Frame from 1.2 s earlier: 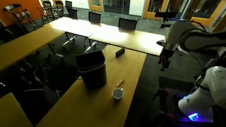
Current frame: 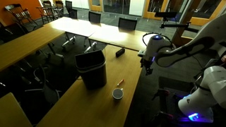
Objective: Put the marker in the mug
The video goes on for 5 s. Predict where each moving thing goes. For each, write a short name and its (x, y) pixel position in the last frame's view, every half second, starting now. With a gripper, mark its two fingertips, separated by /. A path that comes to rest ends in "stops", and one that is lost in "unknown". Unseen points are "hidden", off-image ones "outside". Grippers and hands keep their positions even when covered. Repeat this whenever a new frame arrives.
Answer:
gripper: (141, 68)/(146, 75) (131, 70)/(135, 76) (130, 70)/(134, 76) (128, 73)/(132, 79) (121, 75)/(126, 81) (117, 78)/(122, 83) (117, 80)/(122, 84) (117, 82)/(121, 85) (119, 84)/(120, 84) (117, 84)/(118, 84) (116, 83)/(118, 84)

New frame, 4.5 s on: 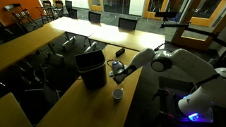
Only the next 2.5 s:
red and white marker: (119, 82) (118, 84) (117, 86) (117, 90) (117, 94) (118, 95)
gripper: (117, 84)/(118, 84) (116, 83)/(118, 84) (116, 87)/(118, 87) (116, 93)/(118, 93) (115, 91)/(121, 92) (115, 88)/(123, 89)

